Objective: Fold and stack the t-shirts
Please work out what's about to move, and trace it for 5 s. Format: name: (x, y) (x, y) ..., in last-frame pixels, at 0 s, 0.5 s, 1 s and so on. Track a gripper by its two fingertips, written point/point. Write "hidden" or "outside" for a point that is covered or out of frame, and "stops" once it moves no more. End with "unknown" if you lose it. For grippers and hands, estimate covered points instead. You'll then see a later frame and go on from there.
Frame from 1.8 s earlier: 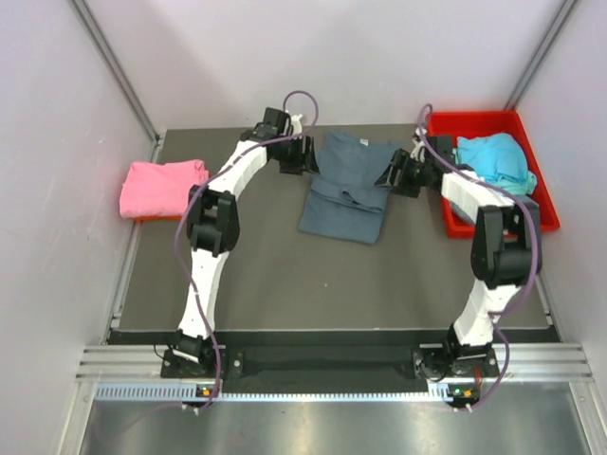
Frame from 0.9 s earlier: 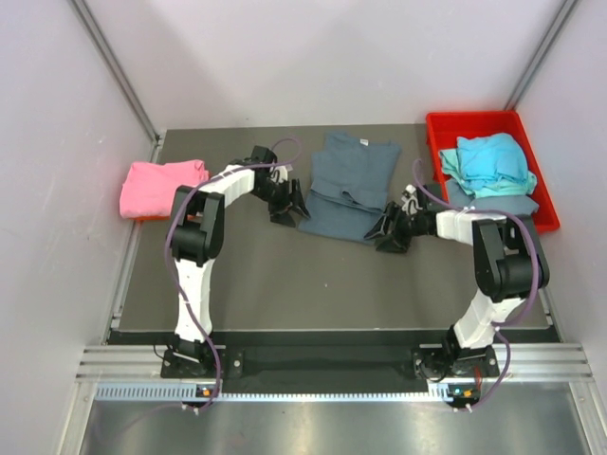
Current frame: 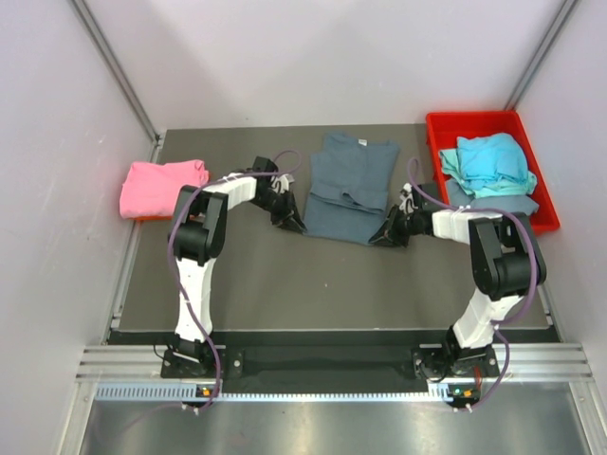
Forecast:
robot's left gripper: (307, 232)/(307, 232) (321, 245)/(322, 245) (321, 222)/(322, 222) (316, 226)/(316, 226) (314, 231)/(314, 230) (323, 189)/(323, 189) (314, 167)/(314, 167) (310, 168)/(318, 168) (282, 128)/(304, 126) (278, 187)/(293, 176) (289, 199)/(302, 186)
robot's right gripper: (371, 242)/(371, 242) (385, 247)/(386, 247) (390, 221)/(391, 221) (393, 219)/(393, 219) (391, 232)/(391, 232) (384, 183)/(384, 183) (380, 163)/(381, 163) (370, 166)/(376, 169) (373, 126)/(391, 133) (364, 168)/(374, 176) (359, 181)/(369, 189)

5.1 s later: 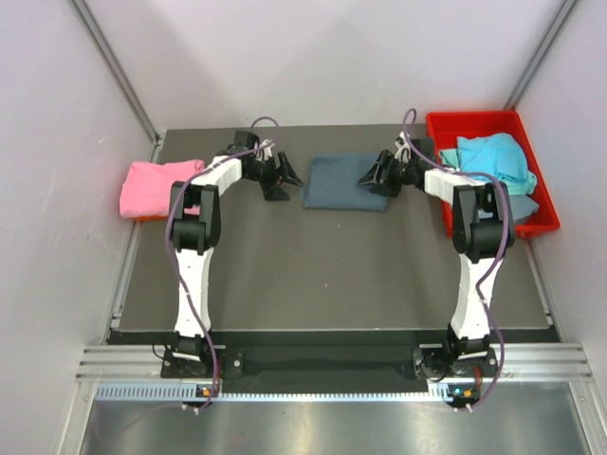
slate blue t-shirt: (346, 183) (346, 183) (347, 183) (345, 184) (319, 185) (260, 184) (237, 182) (213, 180) (195, 178) (190, 176) (185, 174)
robot's left gripper: (291, 198)/(305, 186) (312, 198)/(325, 187) (318, 198)/(324, 192) (322, 197)/(323, 196) (297, 180)/(299, 179) (227, 188)/(229, 188) (203, 182)/(205, 182) (182, 174)/(184, 174) (172, 170)/(175, 170) (170, 170)/(173, 170) (163, 166)/(166, 166)
robot's right gripper: (359, 183)/(370, 191) (358, 185)/(370, 192) (358, 186)/(369, 192) (358, 186)/(369, 192) (385, 156)/(402, 164) (397, 154)/(413, 164) (396, 157)/(411, 167) (393, 156)/(408, 166) (390, 158)/(404, 168) (387, 160)/(401, 170) (384, 162)/(398, 173)

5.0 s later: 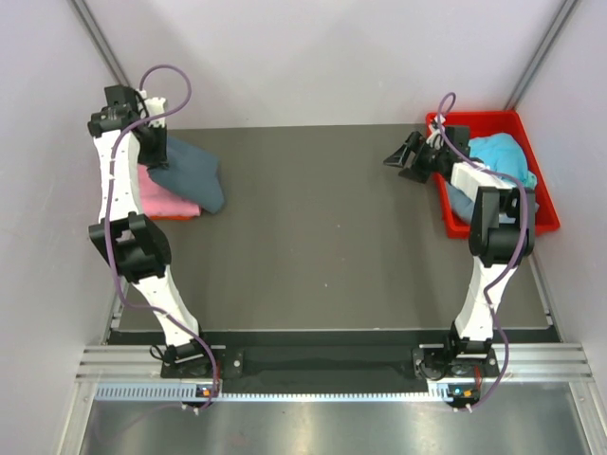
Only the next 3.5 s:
slate blue t-shirt: (186, 174) (174, 175) (173, 181) (173, 185) (167, 186) stops
robot's left gripper: (164, 166)/(166, 167) (146, 169)/(148, 169) (140, 179)/(142, 179) (135, 187)/(138, 187) (130, 190)/(132, 190) (119, 169)/(141, 173) (194, 134)/(222, 134) (221, 147)/(247, 142)
robot's right gripper: (384, 162)/(398, 173) (384, 161)/(398, 171) (376, 164)/(390, 174) (376, 165)/(390, 174) (376, 165)/(390, 174) (380, 157)/(398, 165) (402, 147)/(431, 149) (437, 152)/(474, 150)

